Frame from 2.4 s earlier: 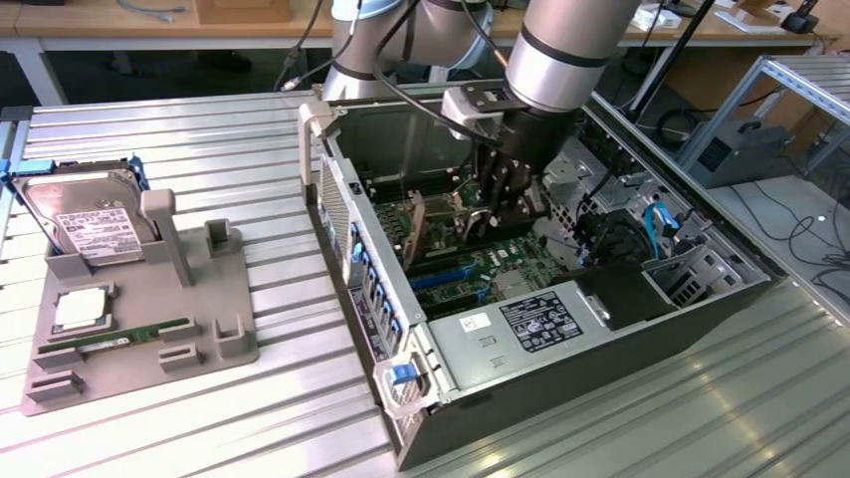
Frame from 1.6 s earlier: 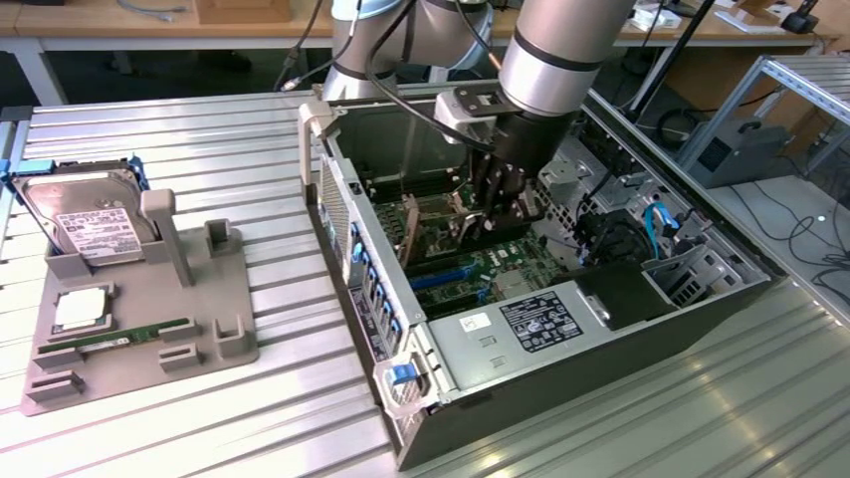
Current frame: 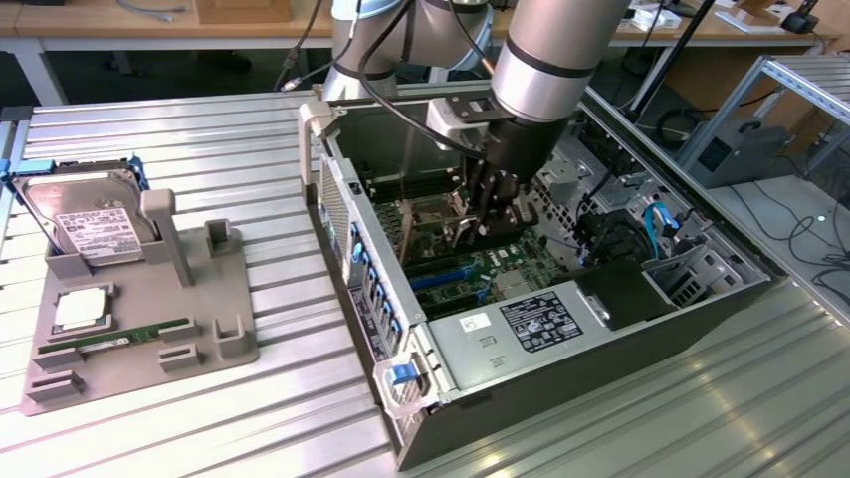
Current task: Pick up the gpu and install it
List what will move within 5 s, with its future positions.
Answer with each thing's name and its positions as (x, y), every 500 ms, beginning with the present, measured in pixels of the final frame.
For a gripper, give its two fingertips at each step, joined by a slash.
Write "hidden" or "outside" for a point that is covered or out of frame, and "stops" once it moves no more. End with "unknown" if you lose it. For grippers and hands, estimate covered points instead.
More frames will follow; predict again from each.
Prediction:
graphics card: (460, 240) (458, 242) (456, 244) (455, 246) (453, 249) (451, 250) (450, 252) stops
gripper: (540, 224)/(545, 234) (538, 225)/(544, 236) (537, 229)/(543, 240) (537, 232)/(542, 242) (534, 234)/(540, 245) (533, 236)/(539, 246) (532, 237)/(537, 248) (530, 239)/(535, 250) (526, 241)/(531, 252) stops

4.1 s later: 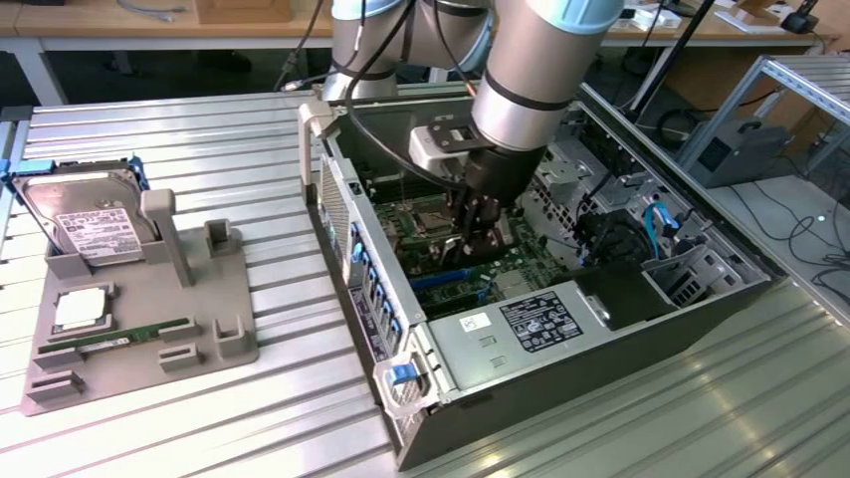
gripper: (526, 241)/(531, 252) (523, 241)/(529, 252) (520, 243)/(525, 254) (518, 244)/(523, 255) (518, 245)/(523, 255) (517, 247)/(522, 258) (517, 249)/(522, 259) (516, 251)/(521, 261) stops

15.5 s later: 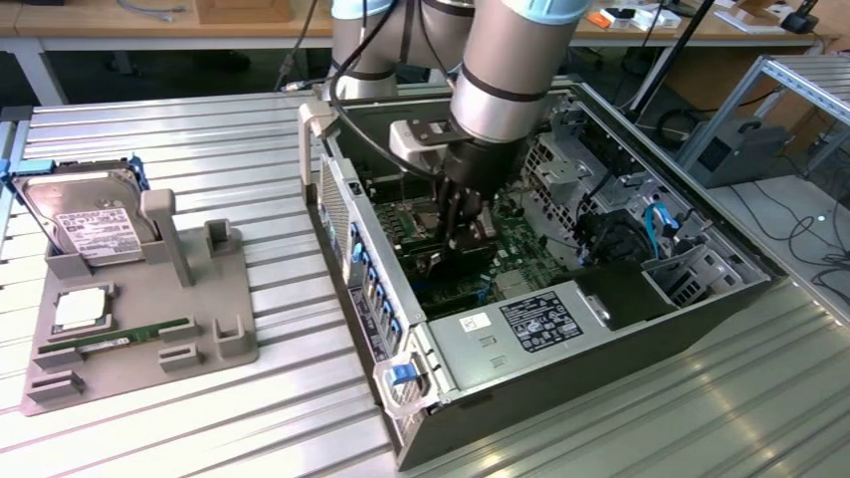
gripper: (510, 234)/(519, 252) (514, 233)/(515, 233) (523, 234)/(523, 234) (539, 235)/(539, 235) (562, 232)/(562, 233) (562, 232)/(562, 233) (555, 234)/(556, 235) (530, 240)/(530, 240) (507, 244)/(508, 245) stops

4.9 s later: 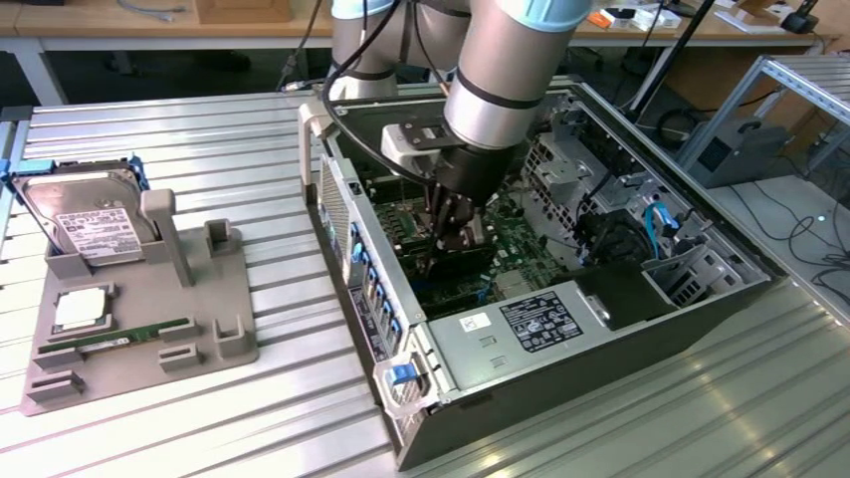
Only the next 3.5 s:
gripper: (503, 248)/(503, 248) (501, 248)/(501, 249) (500, 250)/(500, 251) (504, 250)/(504, 250) (516, 247)/(517, 248) (527, 229)/(527, 229) (552, 221)/(552, 221) (584, 215)/(584, 215)

